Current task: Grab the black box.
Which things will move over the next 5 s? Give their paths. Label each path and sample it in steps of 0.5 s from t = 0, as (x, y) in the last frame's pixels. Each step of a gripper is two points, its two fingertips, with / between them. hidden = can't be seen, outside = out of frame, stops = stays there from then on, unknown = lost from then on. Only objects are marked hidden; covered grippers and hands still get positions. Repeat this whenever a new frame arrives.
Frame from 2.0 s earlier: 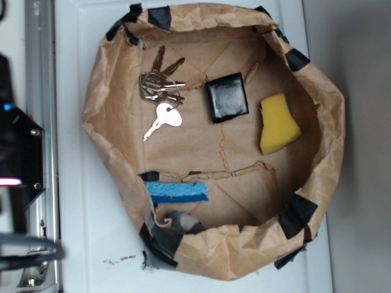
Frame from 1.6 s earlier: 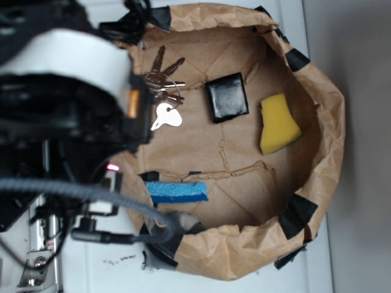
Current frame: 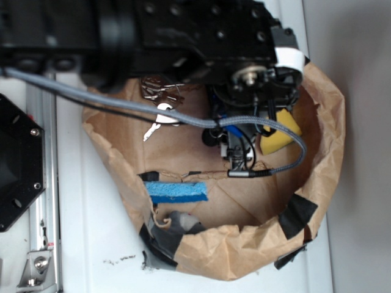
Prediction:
robot's right gripper: (240, 95)/(238, 154) (237, 73)/(236, 128) (235, 73)/(233, 127) (240, 82)/(240, 135) (231, 105)/(230, 157) (225, 113)/(222, 161) (221, 115)/(218, 163) (198, 124)/(196, 154) (211, 110)/(211, 134) (219, 91)/(213, 135) (214, 85)/(208, 138)

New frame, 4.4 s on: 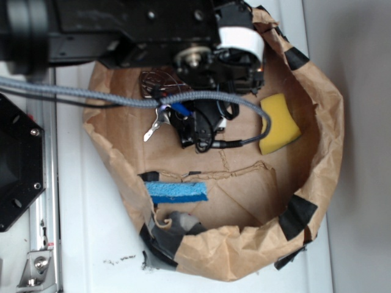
black box: (191, 120) (191, 120) (191, 127) (190, 127) (180, 137) (171, 144) (167, 149) (159, 167) (158, 171) hidden hidden
blue sponge: (176, 192) (176, 192) (176, 192) (176, 192) (176, 192) (176, 192) (175, 194) (175, 201) stops
robot's right gripper: (220, 94)/(216, 134) (213, 87)/(207, 140) (216, 86)/(209, 139) (213, 89)/(207, 142) (195, 113)/(189, 166) (184, 127)/(175, 179) (180, 132)/(170, 183) (184, 141)/(170, 188) (180, 153)/(172, 185) (185, 148)/(178, 181) (208, 131)/(209, 174)

